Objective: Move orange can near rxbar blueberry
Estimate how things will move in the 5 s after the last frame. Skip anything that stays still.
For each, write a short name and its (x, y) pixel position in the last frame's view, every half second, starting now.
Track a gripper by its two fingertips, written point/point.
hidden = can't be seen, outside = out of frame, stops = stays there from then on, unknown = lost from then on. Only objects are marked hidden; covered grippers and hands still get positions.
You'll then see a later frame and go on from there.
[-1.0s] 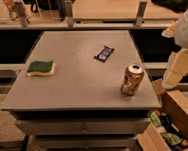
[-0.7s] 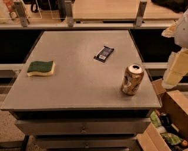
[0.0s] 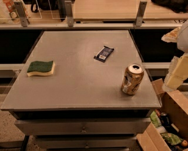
orange can: (132, 79) (132, 79) (132, 79) (132, 79) (132, 79) (132, 79) (132, 79) (129, 78) (120, 76) (117, 67) (115, 57)
robot gripper: (162, 39)/(164, 89) (161, 44)/(164, 93) (160, 51)/(162, 97) (158, 56)/(158, 100) (154, 60)/(155, 102) (148, 62)/(148, 102) (137, 62)/(137, 98) (128, 67)/(125, 87) (120, 65)/(116, 85) (117, 56)/(114, 75) (115, 47)/(111, 65)

